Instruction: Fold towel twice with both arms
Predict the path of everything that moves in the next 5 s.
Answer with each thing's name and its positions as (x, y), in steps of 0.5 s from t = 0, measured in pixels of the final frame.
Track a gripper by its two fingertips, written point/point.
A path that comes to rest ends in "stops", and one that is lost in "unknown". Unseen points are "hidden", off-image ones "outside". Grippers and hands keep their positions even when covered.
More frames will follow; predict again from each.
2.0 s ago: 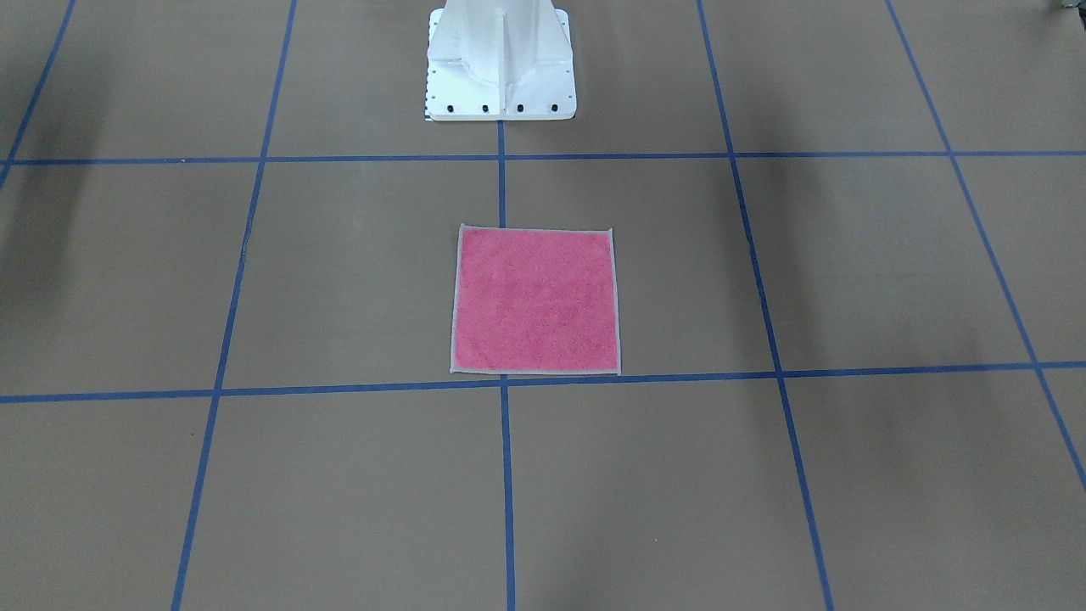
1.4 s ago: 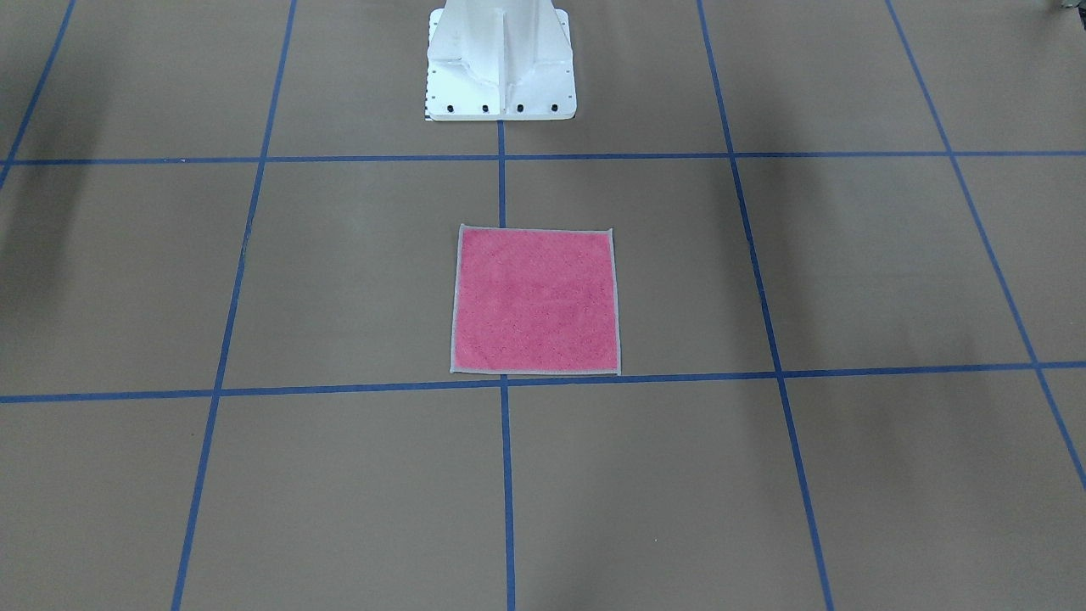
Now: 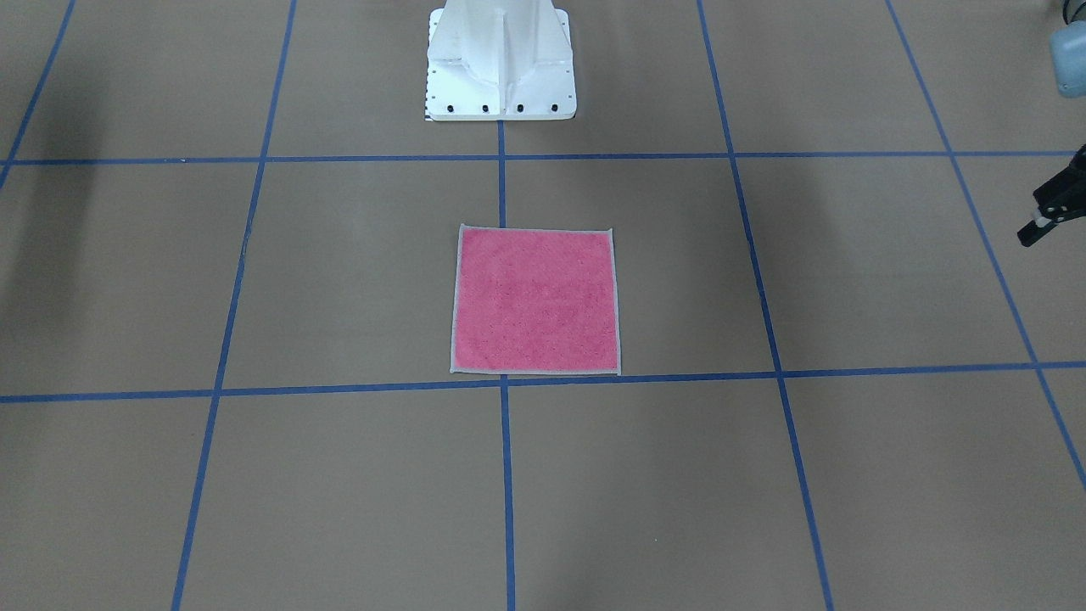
robot's left gripper: outside/(1041, 237) (956, 263)/(896, 235) (831, 251)/(781, 233) (720, 245)/(672, 233) (654, 228)/(610, 221) (631, 220)/(591, 218) (619, 235)/(586, 236) (613, 242)/(588, 243) (613, 244)/(595, 245) stops
robot's right gripper: outside outside (67, 206)/(22, 218) (206, 214)/(167, 217) (317, 218)/(282, 216) (410, 208)/(381, 202) (432, 206)/(402, 199) stops

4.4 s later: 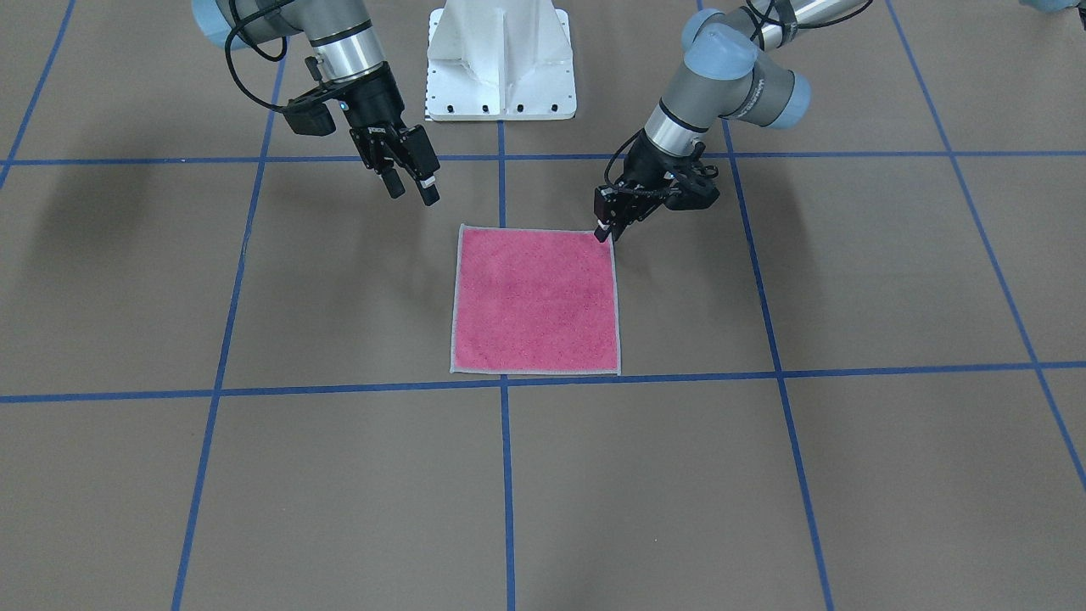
robot's right gripper: (433, 205)/(401, 198) (431, 206)/(399, 199) (431, 208)/(400, 201) (442, 230)/(418, 221) (459, 249)/(434, 236) (470, 237)/(447, 226) (471, 233)/(455, 224) (470, 233)/(457, 226) stops

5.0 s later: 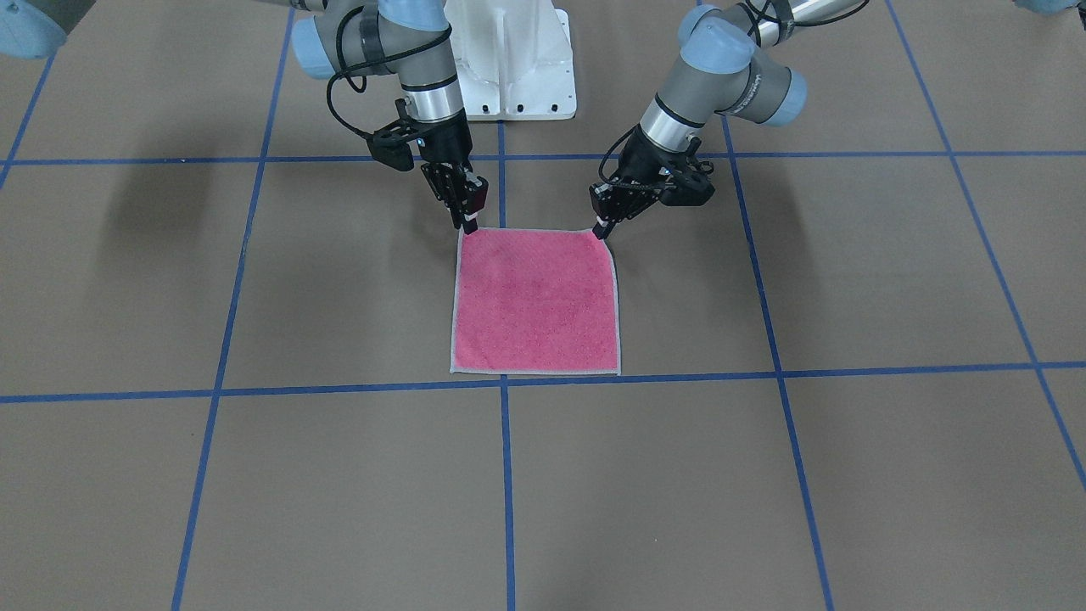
pink and grey towel: (536, 300) (536, 300) (536, 300) (535, 299) (529, 290) (521, 274) (512, 259) (509, 269) (509, 281) stops
robot's left gripper: (598, 242)/(598, 242) (598, 242)/(598, 242) (598, 242)/(598, 242) (598, 241)/(598, 241) (590, 226)/(589, 226) (573, 189)/(572, 189) (572, 198)/(571, 198) (567, 239)/(567, 239) (574, 263)/(574, 263) (582, 273)/(581, 273) (582, 278)/(582, 278)
robot's right gripper: (472, 233)/(462, 229) (471, 235)/(461, 230) (470, 235)/(462, 231) (466, 233)/(466, 233) (460, 211)/(460, 211) (452, 170)/(452, 170) (438, 204)/(438, 204) (435, 249)/(435, 249) (431, 263)/(431, 263) (431, 268)/(431, 268) (430, 272)/(430, 272)

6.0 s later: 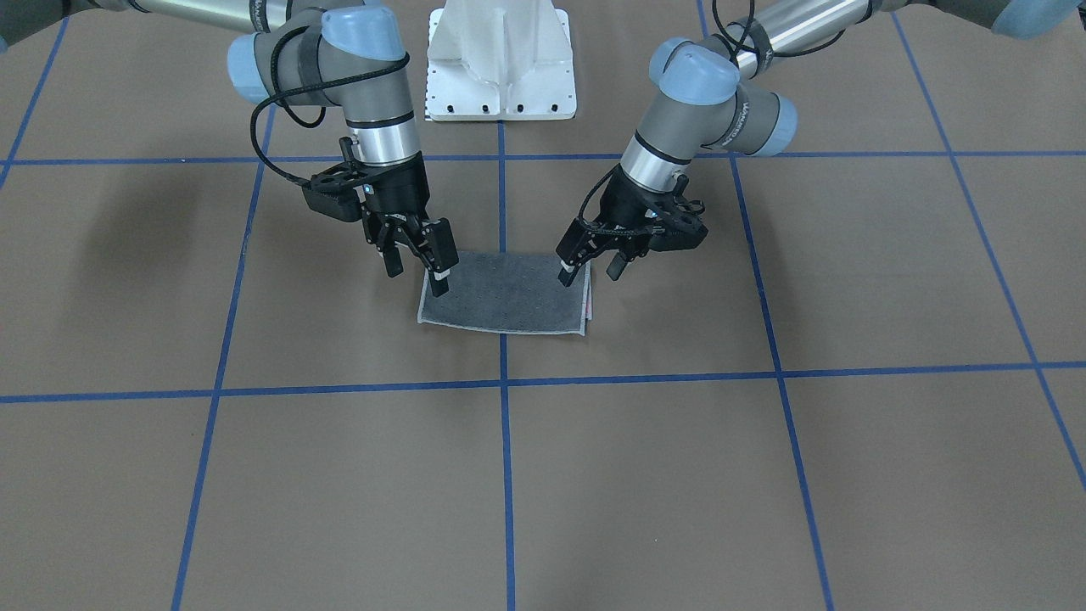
pink and grey towel: (506, 294) (506, 294) (506, 294) (506, 294) (506, 294) (506, 294) (506, 294) (506, 294) (512, 293) (533, 293) (555, 292)
robot's left gripper: (609, 282)/(564, 285) (606, 276)/(560, 278) (601, 270)/(556, 274) (594, 267)/(555, 272) (591, 271)/(560, 274) (594, 272)/(570, 275) (597, 271)/(574, 274) (592, 271)/(572, 273) (587, 272)/(579, 273) (604, 264)/(604, 264) (637, 275)/(636, 275)
robot's right gripper: (437, 298)/(394, 279) (389, 319)/(335, 302) (296, 338)/(228, 329) (197, 348)/(119, 347) (145, 352)/(62, 353) (123, 357)/(38, 360) (119, 358)/(35, 360) (119, 358)/(34, 360) (116, 358)/(31, 360) (69, 360)/outside outside

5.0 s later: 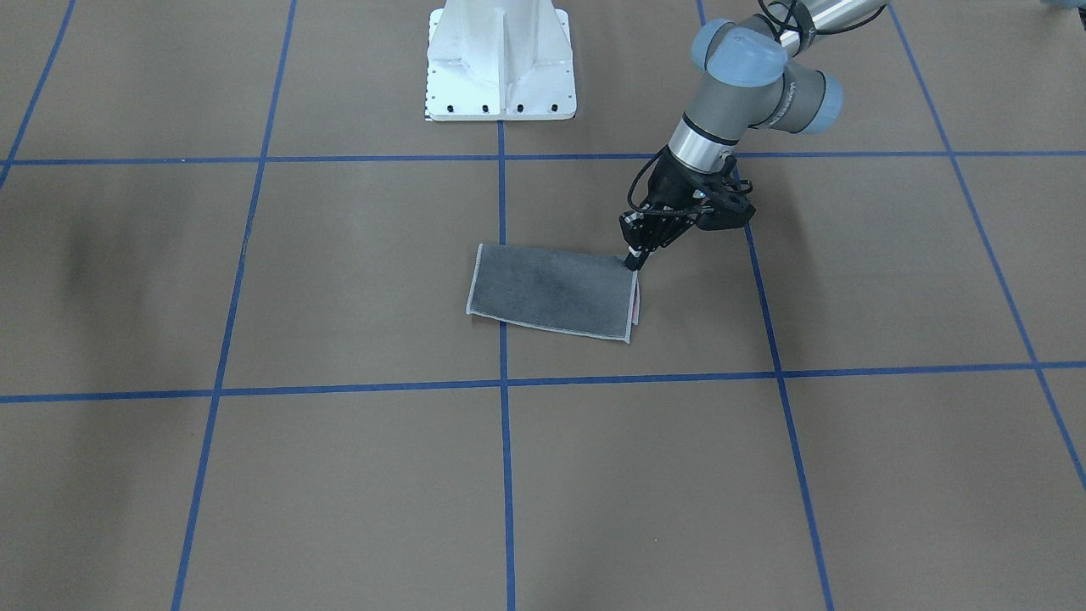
pink and grey towel: (555, 292) (576, 295) (597, 299) (602, 298) (586, 292) (572, 287) stops
robot's left gripper: (637, 275)/(636, 275) (670, 285)/(669, 285) (682, 276)/(681, 276) (626, 271)/(625, 271) (569, 251)/(568, 251) (545, 256)/(544, 256) (542, 262)/(541, 262) (543, 263)/(523, 263) (564, 254)/(509, 252) (642, 236)/(579, 231) (821, 232)/(749, 223)

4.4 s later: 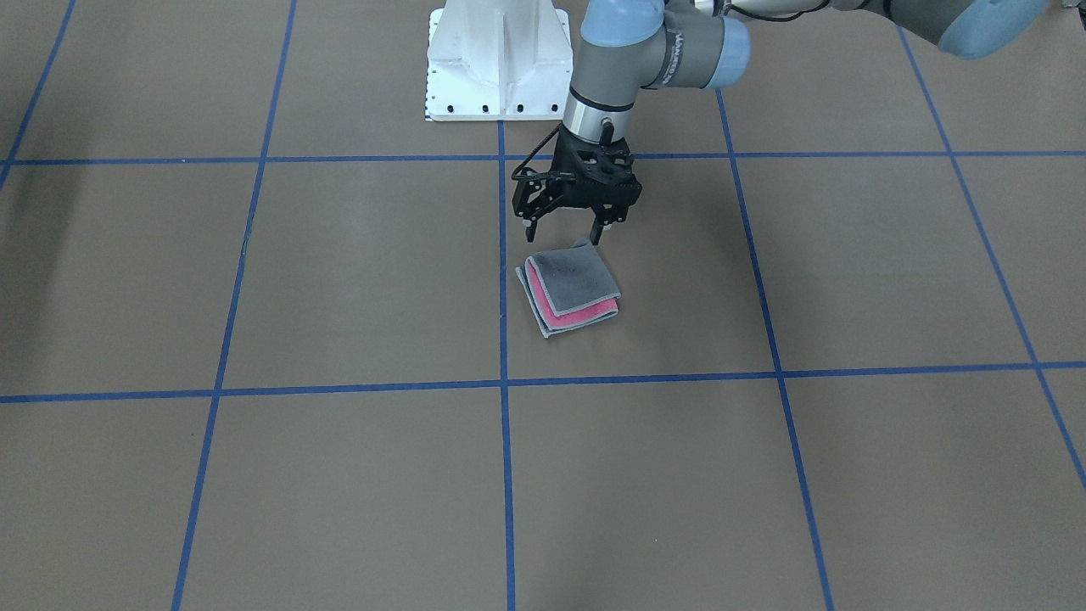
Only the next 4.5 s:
robot's left gripper: (623, 239)/(562, 235) (792, 231)/(721, 223) (1013, 233)/(931, 216) outside/(1044, 205) outside/(1083, 186) outside/(1080, 173) stops

